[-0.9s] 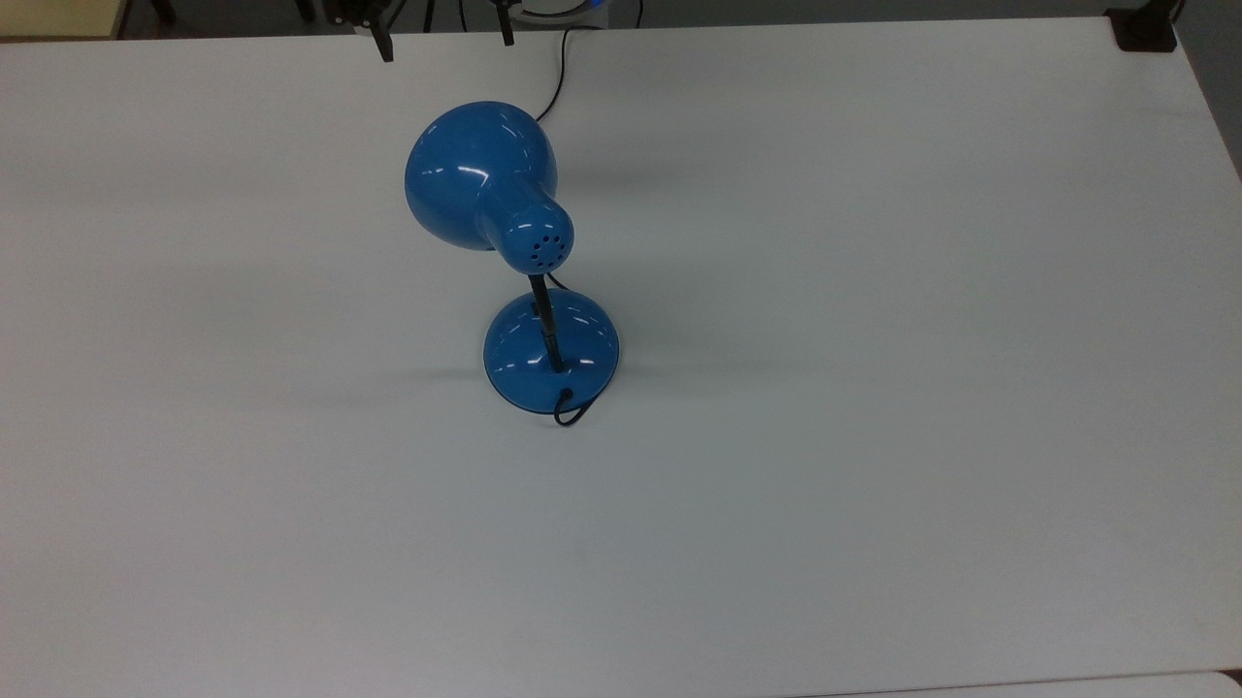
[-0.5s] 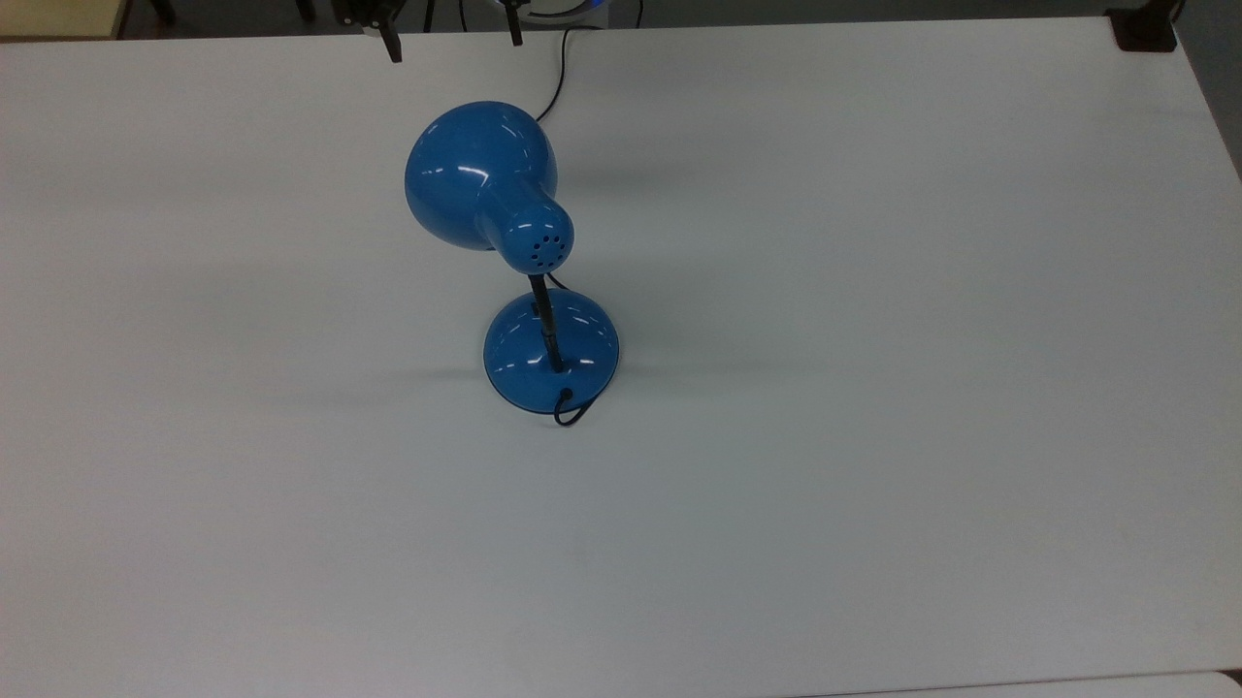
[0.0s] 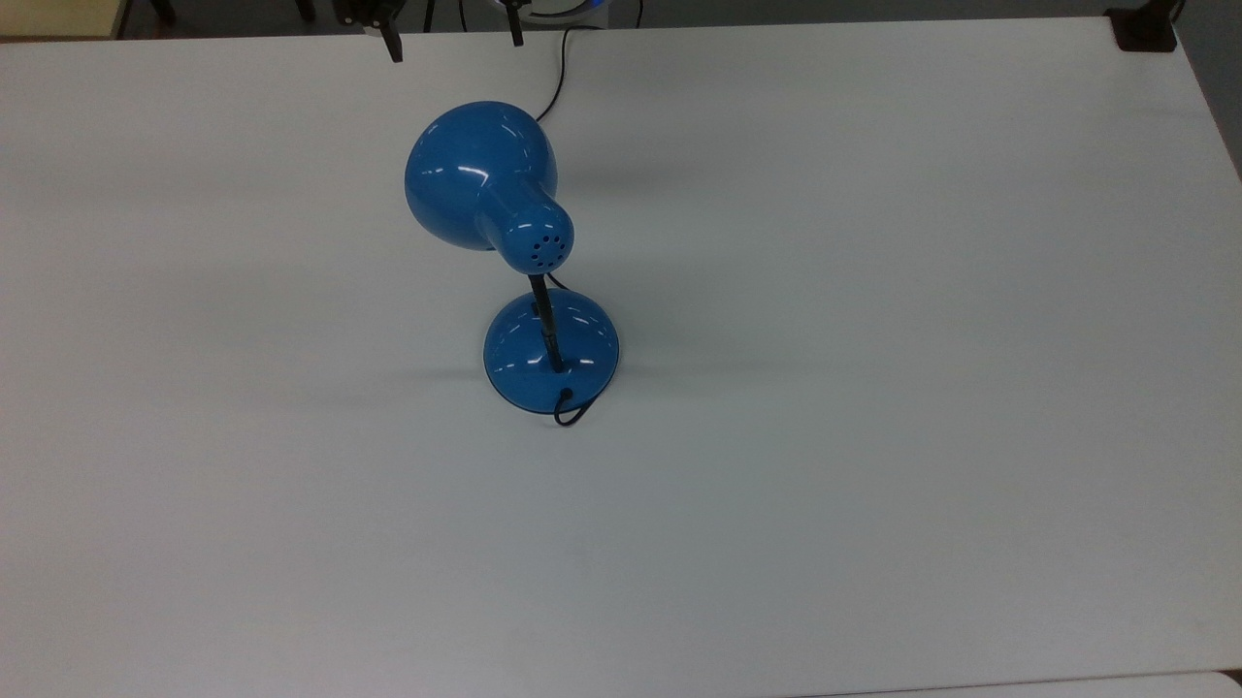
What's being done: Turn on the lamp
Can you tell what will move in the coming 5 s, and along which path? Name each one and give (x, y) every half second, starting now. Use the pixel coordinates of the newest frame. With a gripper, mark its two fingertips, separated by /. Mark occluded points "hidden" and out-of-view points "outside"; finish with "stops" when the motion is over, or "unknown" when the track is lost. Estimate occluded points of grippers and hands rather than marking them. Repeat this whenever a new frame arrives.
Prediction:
black two-finger robot gripper: (398, 60)/(518, 45) (381, 62)/(490, 28) (410, 133)/(455, 117) (454, 207)/(467, 202) (489, 270)/(497, 268) (520, 299)/(527, 297) (533, 307)/(541, 305) (536, 311)/(543, 309) (536, 307)/(543, 305) (497, 207)/(529, 202) (428, 83)/(489, 73)

